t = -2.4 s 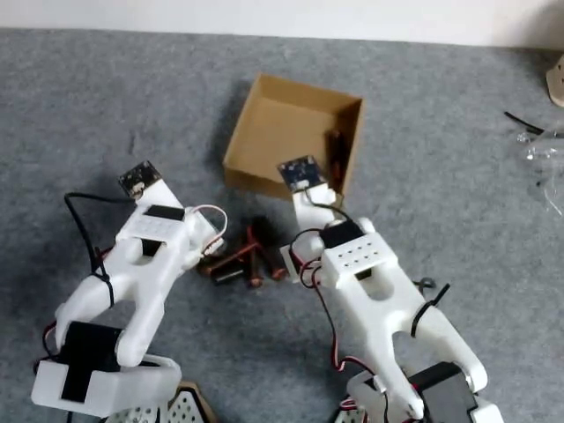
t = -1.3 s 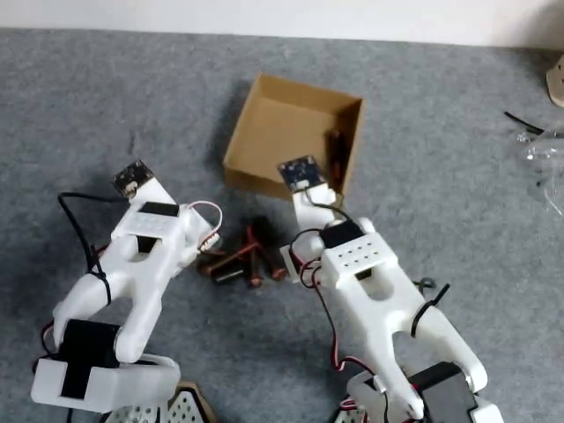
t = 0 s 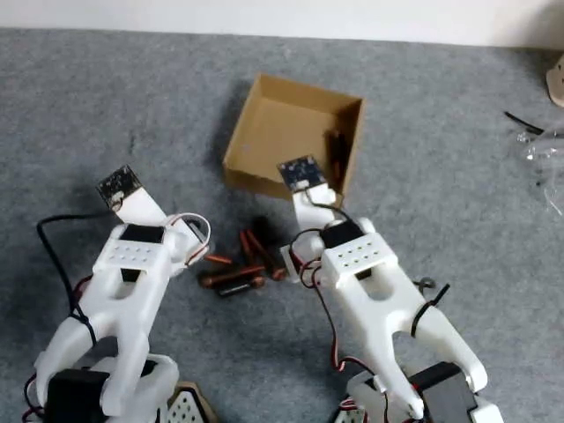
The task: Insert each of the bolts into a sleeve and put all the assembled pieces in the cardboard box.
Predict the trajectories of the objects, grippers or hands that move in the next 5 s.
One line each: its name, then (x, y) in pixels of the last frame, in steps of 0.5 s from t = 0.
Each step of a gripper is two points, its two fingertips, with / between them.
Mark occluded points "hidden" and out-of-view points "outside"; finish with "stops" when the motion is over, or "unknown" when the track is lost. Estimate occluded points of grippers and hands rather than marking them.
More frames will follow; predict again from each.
copper bolt: (203, 254) (206, 256) (206, 256) (206, 256) (201, 264) (193, 269) (179, 256) (160, 234) (135, 226) (132, 219) (175, 193)
black sleeve: hidden hidden hidden hidden hidden hidden hidden hidden hidden (295, 254) (278, 247)
copper bolt: (231, 275) (231, 275) (231, 275) (231, 275) (226, 283) (223, 289) stops
black sleeve: (234, 286) (234, 286) (234, 286) (234, 286) (236, 292) (240, 298) stops
left gripper: (181, 247)/(204, 227) (179, 248)/(214, 224) (179, 260)/(209, 238) (177, 268)/(204, 247) (175, 266)/(194, 249) (176, 261)/(191, 252) (166, 245)/(181, 239) (148, 221)/(163, 216) (122, 214)/(140, 210) (123, 211)/(142, 209) (169, 188)/(194, 187)
right gripper: (303, 259)/(322, 251) (303, 259)/(322, 251) (304, 263)/(322, 255) (304, 266)/(323, 258) (304, 266)/(323, 258) (304, 266)/(323, 258) (304, 266)/(323, 258) (304, 266)/(323, 258) (304, 266)/(323, 258) (287, 259)/(305, 248) (268, 252)/(285, 239)

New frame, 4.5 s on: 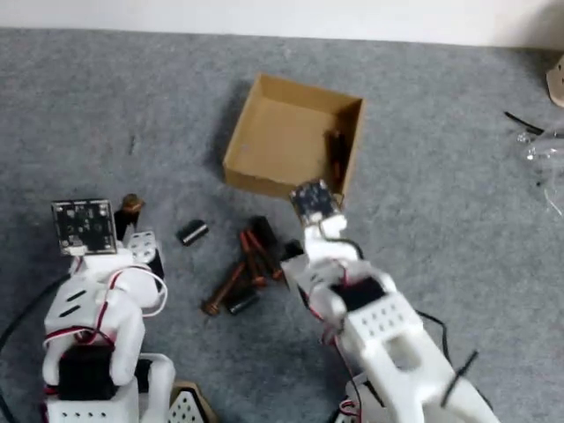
copper bolt: (132, 219) (175, 193) (209, 186) (223, 183) (227, 183) (234, 188) (247, 199) (258, 212) (260, 216) (263, 228) (264, 228)
black sleeve: (295, 254) (278, 247) (270, 237) stops
left gripper: (123, 211)/(142, 209) (169, 188)/(194, 187) (204, 181)/(227, 179) (219, 179)/(239, 176) (222, 179)/(242, 177) (229, 184)/(250, 182) (241, 195)/(262, 194) (252, 208)/(273, 207) (253, 210)/(280, 212) (243, 203)/(295, 215) (209, 186)/(243, 191)
right gripper: (287, 259)/(305, 248) (268, 252)/(285, 239) (259, 245)/(277, 228) stops

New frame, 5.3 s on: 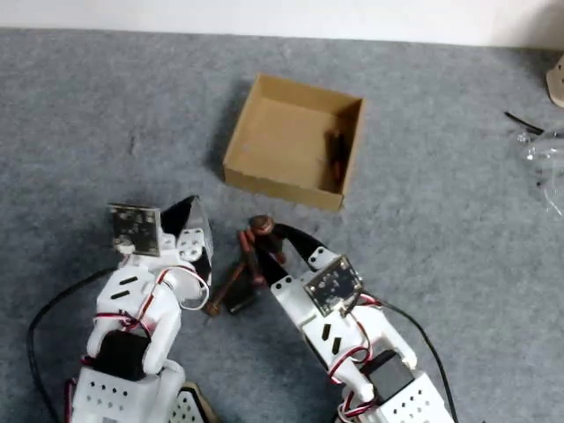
copper bolt: (264, 228) (265, 233) (277, 207) (289, 182) (305, 136) (321, 141) (319, 153) hidden (324, 161) hidden (324, 161)
black sleeve: (267, 235) (269, 241) (280, 215) (291, 188) (306, 139) (320, 137) (317, 145) hidden hidden hidden (320, 149)
left gripper: (193, 197)/(200, 199) (179, 213)/(189, 215) (175, 215)/(186, 216) (171, 217)/(183, 218) (171, 217)/(183, 217) (171, 216)/(183, 216) stops
right gripper: (256, 244)/(275, 226) (259, 250)/(278, 233) (270, 222)/(289, 207) (280, 193)/(300, 181) (297, 145)/(316, 136) (314, 142)/(332, 136) (310, 152)/(331, 144) (307, 154)/(334, 144) (315, 139)/(341, 131) (298, 170)/(322, 159) (264, 225)/(283, 210)

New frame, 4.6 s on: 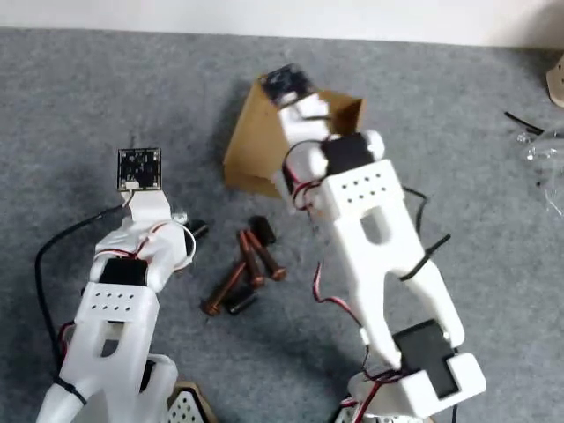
left gripper: (171, 216)/(183, 215) (171, 213)/(183, 211) (171, 213)/(183, 211) (145, 209)/(155, 208) (100, 204)/(110, 199) stops
right gripper: (293, 178)/(316, 167) (256, 237)/(274, 221) (259, 292)/(268, 272) (254, 301)/(260, 280) (247, 313)/(248, 290) (248, 317)/(248, 292) (239, 310)/(239, 280) (237, 310)/(235, 279) (239, 312)/(233, 283) (243, 315)/(236, 293) (240, 314)/(237, 294)

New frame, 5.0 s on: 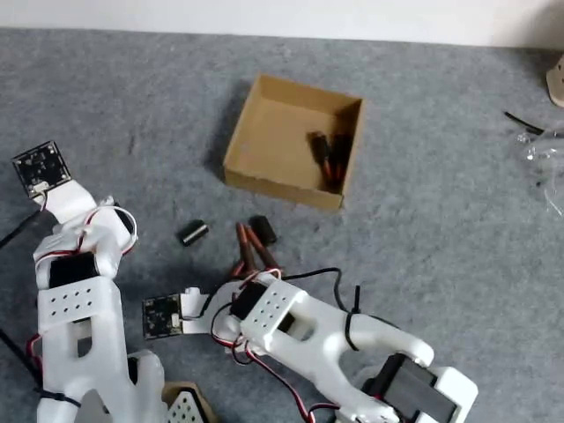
left gripper: (100, 204)/(110, 199) (95, 198)/(105, 193) (90, 192)/(100, 187) (94, 201)/(104, 195) (135, 230)/(146, 223) (173, 260)/(187, 256) (198, 284)/(215, 288) (202, 284)/(231, 294) (202, 286)/(229, 297) (200, 289)/(224, 299) (198, 293)/(218, 302)
right gripper: (240, 314)/(237, 294) (246, 301)/(249, 283) (253, 289)/(261, 272) (279, 282)/(291, 267) (295, 280)/(309, 266) (295, 282)/(308, 268) (293, 286)/(307, 271) stops

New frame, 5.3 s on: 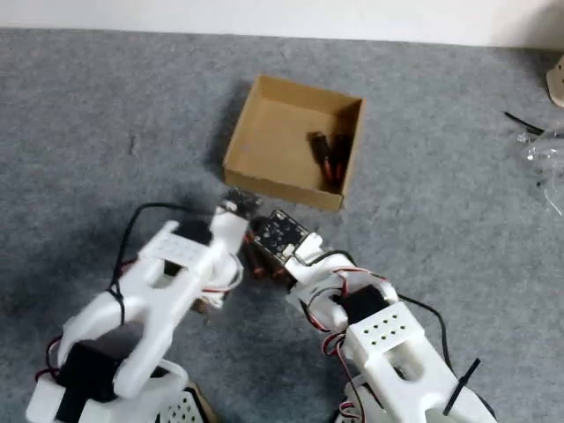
copper bolt: (217, 288) (196, 281) (187, 292) (186, 309) (186, 320) (186, 320) (187, 315) (187, 310) (191, 309) (196, 311) (196, 311)
left gripper: (197, 295)/(214, 304) (179, 278)/(184, 290) (169, 284)/(170, 298) (166, 292)/(171, 308) (165, 293)/(178, 305) (164, 302)/(188, 300) (169, 306)/(190, 300) (174, 310)/(193, 300) (181, 313)/(198, 301) (188, 314)/(205, 303) (187, 314)/(204, 303)

